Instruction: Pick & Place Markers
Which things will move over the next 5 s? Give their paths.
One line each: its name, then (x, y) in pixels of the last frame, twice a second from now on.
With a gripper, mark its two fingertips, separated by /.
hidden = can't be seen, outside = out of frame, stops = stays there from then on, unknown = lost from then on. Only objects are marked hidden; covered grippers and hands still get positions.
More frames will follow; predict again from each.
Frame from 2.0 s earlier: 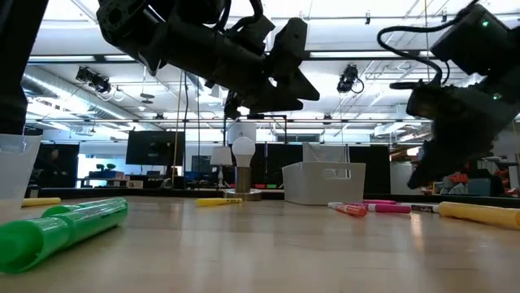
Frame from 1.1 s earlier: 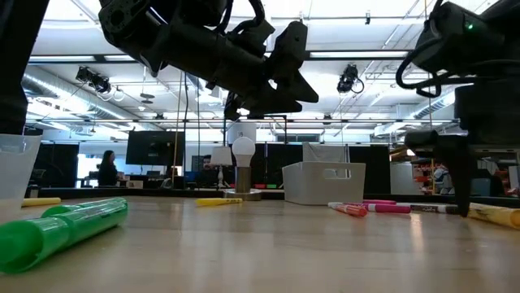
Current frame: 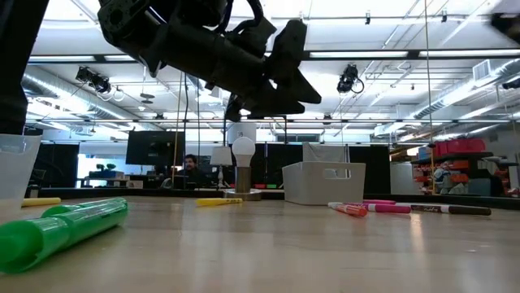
brown marker: (445, 209) (445, 209) (445, 209) (445, 209) (445, 209) (443, 206) (439, 200) hidden hidden hidden hidden
robot's right gripper: outside outside outside outside (428, 183)/(426, 179) (457, 220)/(460, 217) (449, 212)/(450, 212) (361, 113)/(362, 114) (324, 153)/(326, 154) (317, 183)/(321, 185) (306, 153)/(313, 157)

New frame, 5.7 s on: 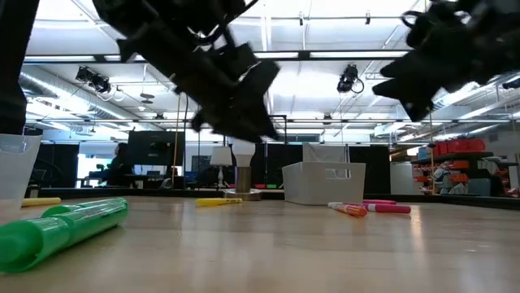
yellow highlighter: (218, 201) (215, 201) (213, 201) (208, 179) (94, 77) hidden hidden hidden hidden hidden hidden
robot's left gripper: (265, 143)/(280, 139) (214, 185)/(231, 186) (213, 213)/(221, 214) (221, 190)/(225, 190) (107, 55)/(109, 49) outside outside (24, 101)/(41, 96) (113, 125)/(124, 125) (234, 140)/(243, 134) (244, 168)/(254, 161)
robot's right gripper: (380, 77)/(373, 92) (386, 83)/(381, 98) (386, 82)/(380, 97) (386, 82)/(380, 97) (383, 84)/(379, 98) (379, 85)/(376, 98) (379, 83)/(376, 96) (379, 83)/(375, 96) (379, 91)/(377, 103) (389, 148)/(391, 159) (378, 207)/(385, 208)

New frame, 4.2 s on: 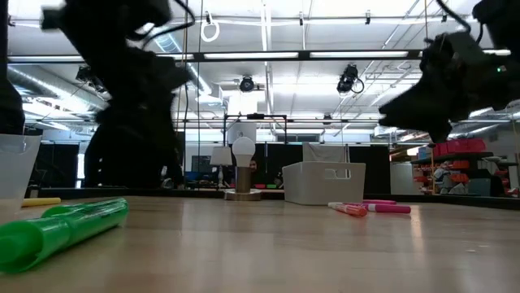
pink and white marker: (371, 208) (371, 207) (368, 207) (368, 207) (367, 130) (341, 146) hidden hidden hidden hidden hidden
robot's left gripper: (167, 149)/(178, 146) (243, 152)/(252, 145) (245, 167)/(255, 160) (245, 166)/(255, 160) (245, 165)/(255, 159) stops
robot's right gripper: (379, 112)/(379, 123) (385, 169)/(389, 178) (376, 217)/(382, 216) (384, 216)/(385, 216) (358, 130)/(359, 131) (340, 146)/(341, 147) (326, 181)/(328, 182) (319, 166)/(327, 170) (360, 111)/(363, 119) (400, 153)/(401, 159) (407, 184)/(418, 187)

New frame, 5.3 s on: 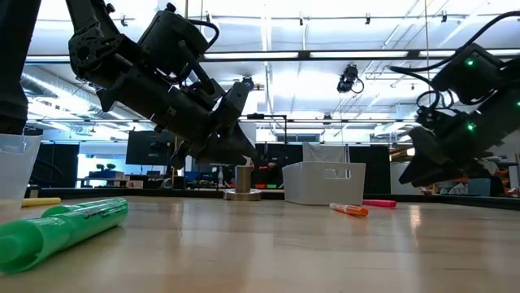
pink highlighter: (376, 203) (376, 203) (377, 203) (380, 202) (379, 181) (368, 98) (347, 13) (327, 2) hidden hidden hidden
robot's left gripper: (247, 163)/(257, 156) (246, 162)/(256, 155) (246, 162)/(256, 156) (246, 162)/(256, 156) (246, 162)/(256, 156) (262, 131)/(271, 122) (302, 13)/outside outside outside outside outside
robot's right gripper: (400, 182)/(413, 186) (387, 194)/(398, 195) (378, 208)/(388, 209) (389, 214)/(392, 214) (393, 198)/(396, 198) (360, 107)/(362, 110) outside outside outside outside outside

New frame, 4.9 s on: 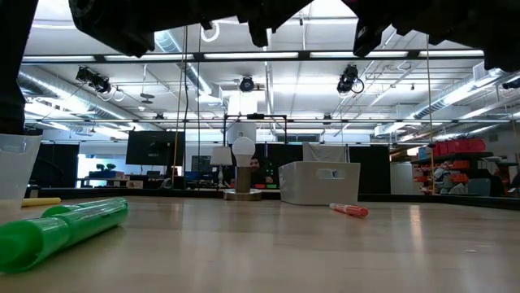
pink highlighter: hidden (334, 0) (237, 0) (10, 0) (11, 27) (11, 44) hidden hidden hidden hidden hidden
robot's left gripper: outside outside outside outside outside outside outside outside outside (123, 72)/(131, 58) (155, 102)/(168, 98)
robot's right gripper: outside outside (340, 4)/(330, 21) (336, 9)/(327, 26) (336, 9)/(327, 26) (336, 10)/(327, 27) (336, 10)/(327, 27) (336, 10)/(327, 28) (334, 11)/(326, 29) (332, 27)/(325, 43) (333, 34)/(325, 50)

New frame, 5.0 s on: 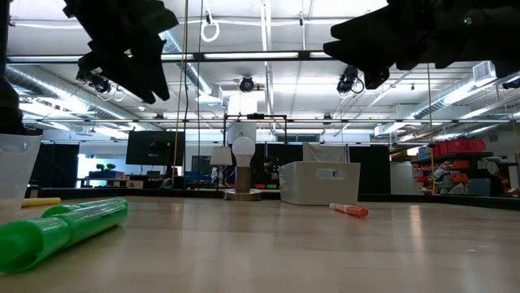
green highlighter: (84, 212) (84, 212) (84, 212) (76, 213) (77, 212) (142, 198) (241, 158) (287, 114) (333, 70) hidden hidden
robot's left gripper: (155, 102)/(168, 98) (172, 126)/(192, 127) (117, 166)/(142, 159) (102, 204)/(131, 200) (110, 222)/(129, 224) (181, 198)/(188, 198) (325, 108)/(331, 102) (350, 24)/(355, 14) (351, 18)/(358, 4) (351, 11)/outside (349, 26)/(362, 1)
robot's right gripper: (333, 34)/(325, 50) (334, 112)/(334, 122) (329, 98)/(329, 110) (330, 99)/(329, 110) (330, 99)/(329, 109) (330, 101)/(329, 110) (351, 135)/(347, 143) (320, 60)/(313, 83) (312, 43)/(309, 51) (471, 55)/(461, 64) outside

